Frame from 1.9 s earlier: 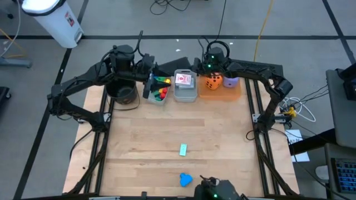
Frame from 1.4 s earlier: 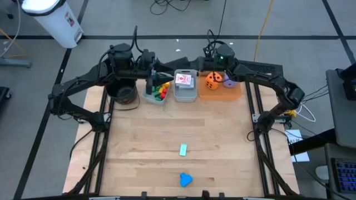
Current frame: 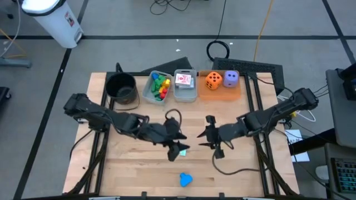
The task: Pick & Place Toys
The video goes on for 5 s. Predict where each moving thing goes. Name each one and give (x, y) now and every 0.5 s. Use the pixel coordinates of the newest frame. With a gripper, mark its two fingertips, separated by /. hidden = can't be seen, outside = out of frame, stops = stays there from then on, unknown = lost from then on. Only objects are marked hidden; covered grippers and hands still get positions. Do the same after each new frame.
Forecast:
robot's left gripper: (187, 138)/(190, 147) (181, 153)/(184, 163) (185, 154)/(192, 160) (182, 144)/(190, 146) (180, 129)/(187, 133) (160, 111)/(165, 117) (158, 114)/(163, 122) (158, 117)/(162, 125) stops
robot's right gripper: (199, 144)/(198, 137) (200, 148)/(201, 142) (210, 145)/(212, 139) (215, 143)/(216, 137) (205, 156)/(203, 150) (186, 153)/(184, 148) (185, 148)/(182, 139) (184, 152)/(175, 145) (189, 153)/(180, 147) (192, 152)/(183, 146) (190, 152)/(183, 146)

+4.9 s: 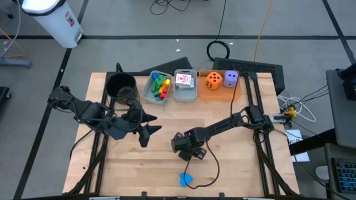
mint green toy brick: hidden hidden hidden (186, 112) (189, 107) (190, 101) hidden hidden hidden hidden hidden
robot's left gripper: (158, 118)/(162, 126) (158, 118)/(162, 127) (158, 118)/(162, 126) (159, 109)/(165, 117) (175, 100)/(180, 105) (186, 100)/(192, 104) (185, 96)/(191, 99) (186, 96)/(191, 100) (187, 97)/(190, 99) stops
robot's right gripper: (191, 152)/(183, 146) (187, 150)/(184, 148) (189, 144)/(187, 141) (189, 126)/(188, 122) (192, 109)/(193, 104) (197, 103)/(197, 98) (196, 101)/(196, 96) (193, 101)/(194, 96) (193, 102)/(193, 97) stops

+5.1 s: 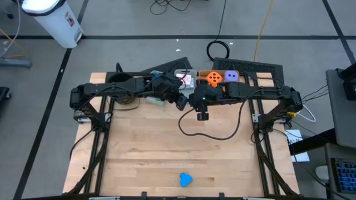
robot's left gripper: (188, 98)/(189, 99) (188, 98)/(189, 100) (192, 99)/(193, 101) (190, 102)/(190, 104) (191, 105)/(191, 107) (191, 106)/(191, 108) (192, 106)/(191, 108) (193, 103)/(192, 105) (193, 103)/(192, 105) (193, 103)/(193, 106) (193, 95)/(194, 105)
robot's right gripper: (191, 104)/(192, 97) (197, 99)/(198, 92) (198, 100)/(198, 95) (199, 105)/(197, 101) (197, 105)/(196, 103) (194, 104)/(192, 102) (195, 106)/(193, 102) (196, 107)/(193, 103) stops

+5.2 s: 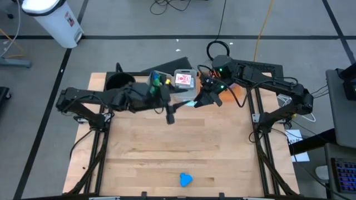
robot's left gripper: (189, 90)/(191, 101) (186, 96)/(187, 105) (187, 100)/(188, 108) (190, 98)/(190, 107) (188, 98)/(189, 107) (189, 98)/(190, 106) (189, 100)/(190, 105) (189, 100)/(190, 106) (186, 96)/(187, 102) (169, 77)/(172, 81) (161, 84)/(165, 87)
robot's right gripper: (195, 106)/(194, 104) (194, 104)/(194, 100) (193, 105)/(193, 100) (194, 106)/(193, 102) (193, 106)/(193, 101) (192, 105)/(192, 101) (192, 105)/(192, 101) (192, 106)/(191, 99) (197, 99)/(198, 90) (203, 87)/(205, 79) (203, 90)/(205, 83)

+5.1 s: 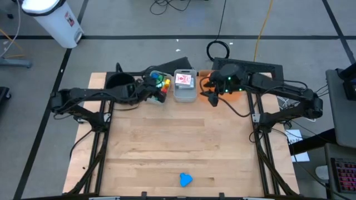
robot's left gripper: (158, 84)/(162, 86) (154, 88)/(158, 89) (160, 90)/(164, 92) (158, 90)/(163, 91) (160, 87)/(168, 91) (169, 75)/(175, 79) (177, 78)/(178, 82) (181, 115)/(180, 121) (173, 133)/(172, 141) (166, 136)/(166, 142) (166, 137)/(166, 143)
robot's right gripper: (201, 93)/(204, 86) (196, 101)/(199, 95) (195, 99)/(198, 93) (195, 99)/(198, 93) (195, 99)/(198, 93) (194, 98)/(197, 91) (190, 92)/(193, 87) (188, 120)/(189, 113) (191, 156)/(188, 147) (192, 189)/(188, 179) (187, 185)/(183, 176)

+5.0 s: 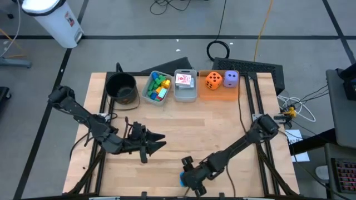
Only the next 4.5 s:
blue plastic toy: (185, 179) (185, 181) (185, 181) (185, 182) (185, 183) (182, 184) (180, 186) stops
robot's right gripper: (187, 185)/(183, 176) (187, 183)/(185, 174) (190, 188)/(187, 179) (190, 186)/(187, 177) (190, 186)/(188, 177) (187, 184)/(186, 178) (184, 180)/(184, 180) (186, 187)/(185, 185) stops

